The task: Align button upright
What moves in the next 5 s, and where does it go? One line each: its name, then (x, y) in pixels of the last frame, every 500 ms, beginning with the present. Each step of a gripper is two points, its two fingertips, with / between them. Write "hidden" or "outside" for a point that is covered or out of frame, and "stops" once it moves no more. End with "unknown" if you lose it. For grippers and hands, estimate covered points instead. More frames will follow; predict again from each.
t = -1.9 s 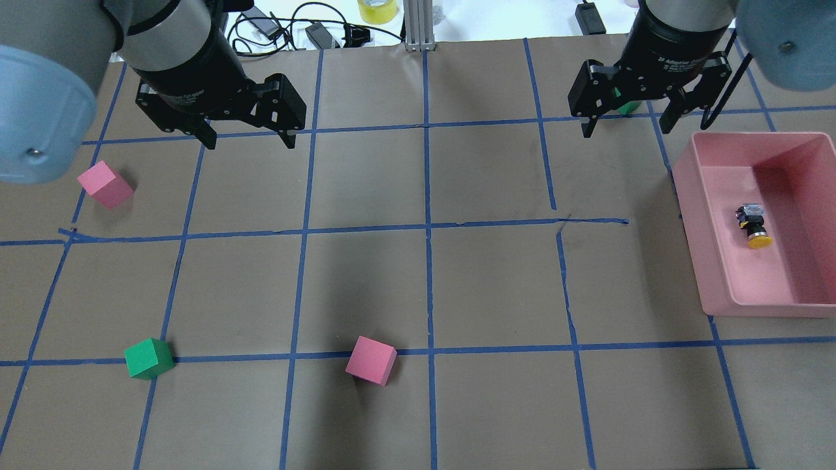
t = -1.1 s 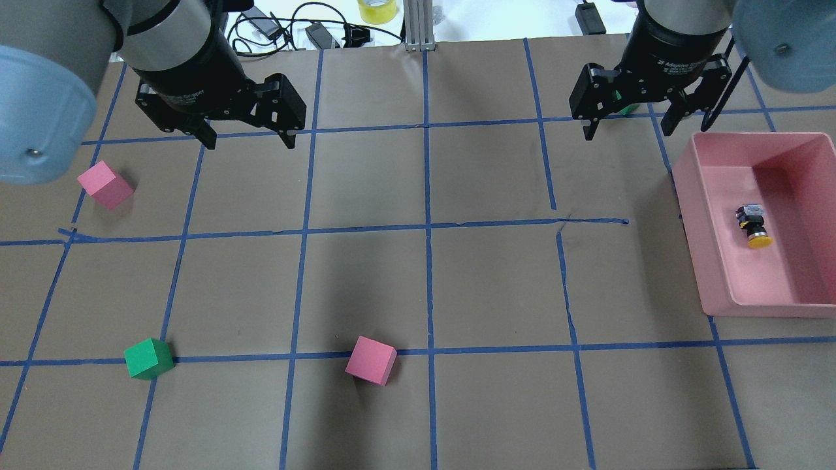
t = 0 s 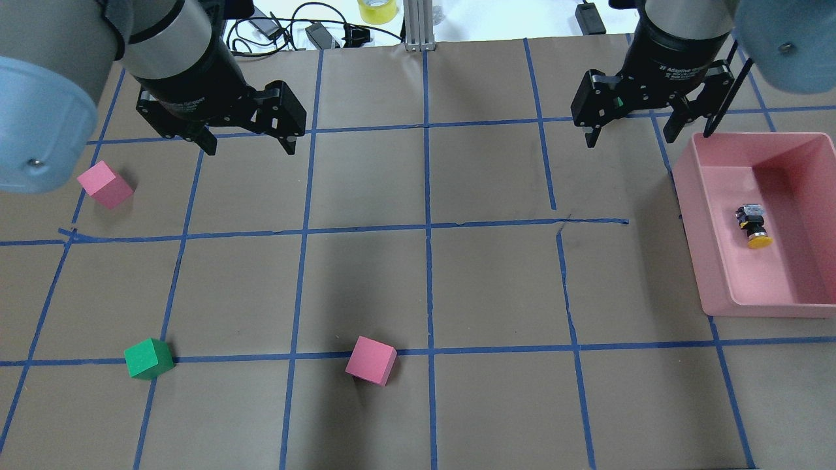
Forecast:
yellow-capped push button: (752, 225) (752, 225) (752, 225) (752, 225) (752, 225) (752, 225) (752, 225) (752, 225) (754, 223) (758, 217) (763, 211)
robot's right gripper: (593, 142)/(664, 138) (591, 141)/(662, 137) (618, 144)/(689, 144) (712, 133)/(780, 138) (750, 149)/(812, 154) (729, 199)/(785, 204) (748, 212)/(803, 214) (750, 219)/(802, 221) (733, 224)/(781, 226) (728, 228)/(773, 231) (745, 226)/(762, 227)

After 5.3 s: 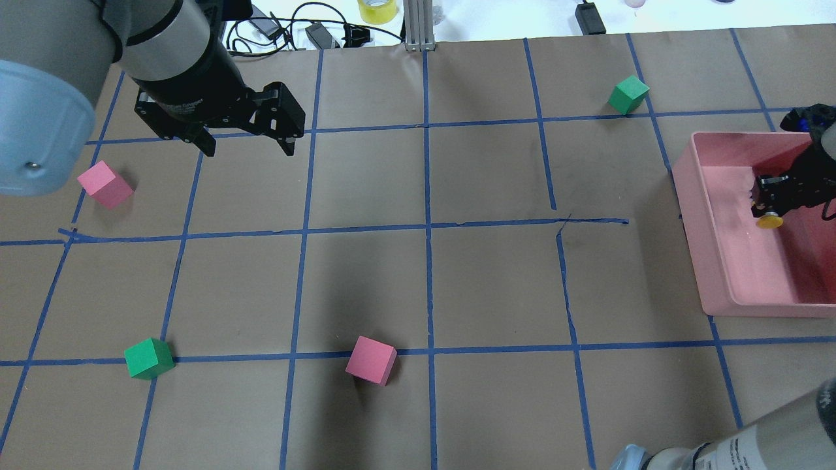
yellow-capped push button: (765, 208) (775, 164) (714, 137) (614, 136) (507, 151) (463, 167) (420, 183) (414, 187) stops
robot's right gripper: (758, 212)/(775, 213) (779, 169)/(799, 169) (686, 135)/(705, 135) (574, 143)/(592, 144) (500, 154)/(516, 155) (440, 173)/(456, 174) (409, 190)/(424, 189) (405, 189)/(428, 187) (411, 176)/(457, 172) (503, 142)/(556, 139) (571, 146)/(636, 141)

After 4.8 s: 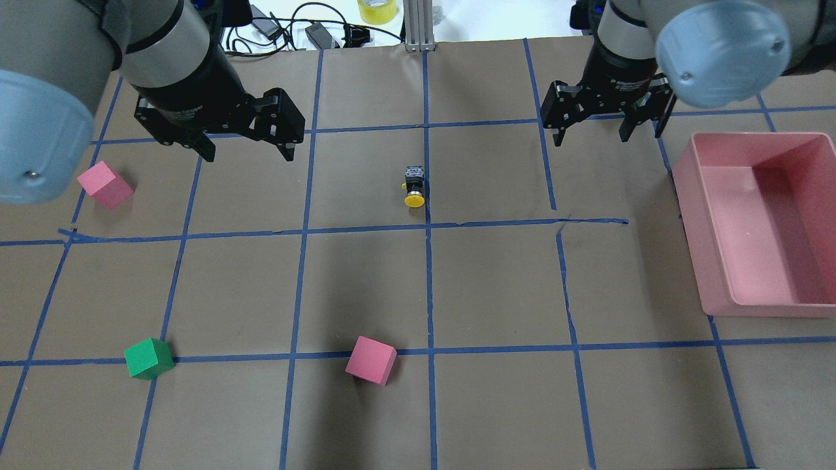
robot's left gripper: (216, 155)/(288, 152) (216, 156)/(288, 153) (216, 157)/(288, 154) (218, 160)/(289, 157) (221, 170)/(292, 167) (231, 170)/(299, 165) (279, 179)/(337, 173) (316, 186)/(366, 180) (350, 189)/(396, 186) (381, 197)/(425, 194) (390, 193)/(431, 190)
robot's right gripper: (560, 141)/(621, 137) (580, 153)/(648, 148) (569, 155)/(635, 149) (561, 156)/(626, 150) stops

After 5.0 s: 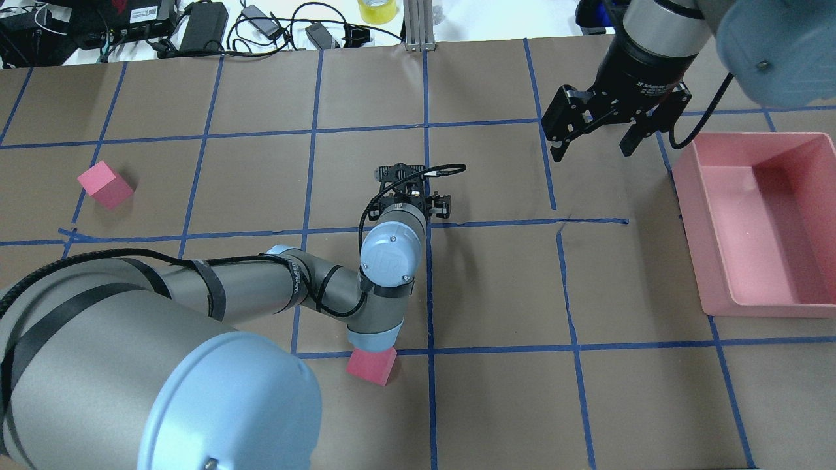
yellow-capped push button: (414, 187) (414, 187) (414, 187) hidden hidden (434, 219) (432, 209) (423, 201) stops
robot's left gripper: (390, 193)/(431, 190) (397, 197)/(425, 196) (402, 195)/(421, 194) (399, 174)/(419, 173) (402, 186)/(423, 183) (423, 222)/(443, 214) (423, 214)/(442, 204) (413, 203)/(431, 193) (413, 206)/(430, 196) (406, 203)/(433, 189) (366, 174)/(417, 155)

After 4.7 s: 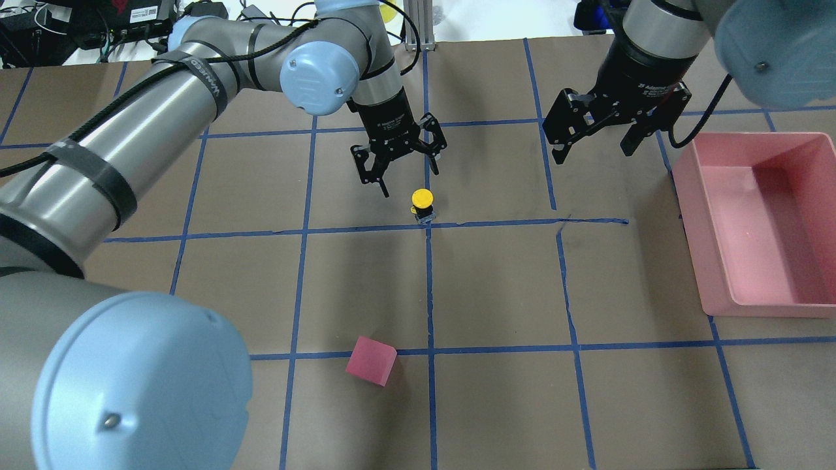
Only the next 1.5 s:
robot's left gripper: (390, 195)/(431, 174) (339, 170)/(396, 157) (286, 190)/(350, 188) (221, 171)/(292, 172)

